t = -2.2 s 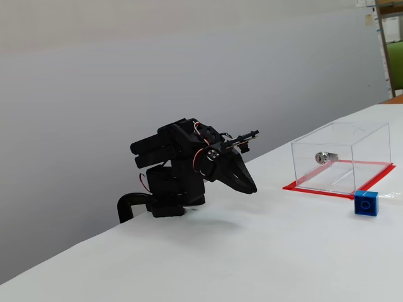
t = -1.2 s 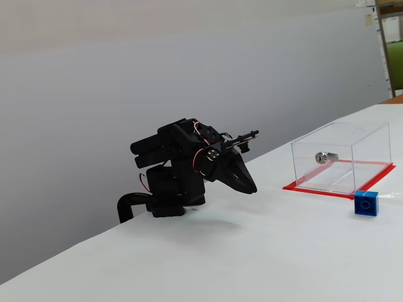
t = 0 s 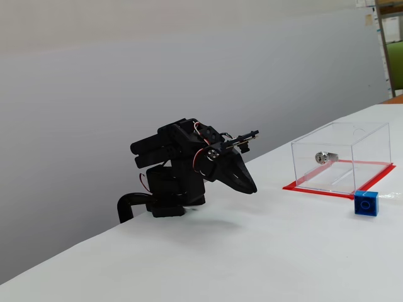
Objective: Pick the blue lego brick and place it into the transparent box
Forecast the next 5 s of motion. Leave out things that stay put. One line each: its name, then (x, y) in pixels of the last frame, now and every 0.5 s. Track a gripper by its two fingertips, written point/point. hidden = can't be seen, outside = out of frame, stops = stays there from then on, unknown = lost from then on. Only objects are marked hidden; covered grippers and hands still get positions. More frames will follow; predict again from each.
robot gripper: (251, 193)/(256, 191) (251, 193)/(256, 191) (251, 193)/(256, 191) (251, 193)/(256, 191) (251, 193)/(256, 191) (251, 193)/(256, 191) (256, 189)/(260, 187) (260, 187)/(264, 185) (260, 185)/(264, 183) (266, 175)/(270, 174) (286, 158)/(289, 157)

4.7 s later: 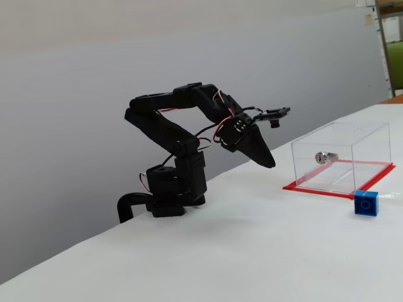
blue lego brick: (366, 203) (366, 203) (366, 203) (366, 203) (366, 203) (366, 203) (366, 203) (367, 203) (368, 202) (369, 201) (364, 184)
robot gripper: (271, 167)/(275, 165) (295, 153)/(299, 151) (312, 164)/(320, 156) (329, 173)/(338, 162) (344, 184)/(353, 171) (356, 194)/(364, 179) (362, 201)/(368, 186) (364, 204)/(370, 190) (366, 206)/(371, 193) (369, 207)/(371, 195) (365, 191)/(366, 180)

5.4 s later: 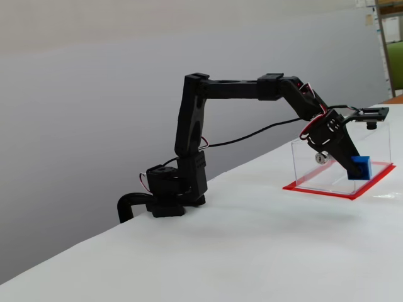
blue lego brick: (360, 168) (344, 134) (329, 101) (325, 104) (329, 133) (333, 161) (335, 174) stops
robot gripper: (361, 174)/(361, 164) (343, 138)/(344, 130) (325, 102)/(327, 96) (323, 88)/(324, 84) (331, 89)/(330, 85) (339, 90)/(336, 87) (341, 89)/(338, 87) (339, 88)/(336, 86) (306, 88)/(306, 87) (269, 107)/(273, 105) (255, 140)/(259, 138)

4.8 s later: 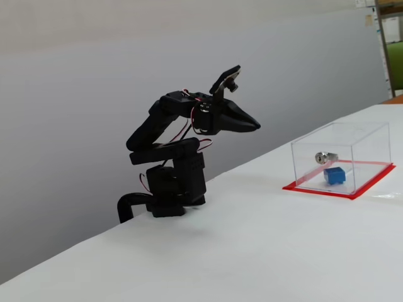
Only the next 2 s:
robot gripper: (256, 129)/(259, 126) (254, 157)/(258, 155) (253, 186)/(257, 184) (251, 192)/(256, 190) (249, 194)/(254, 192)

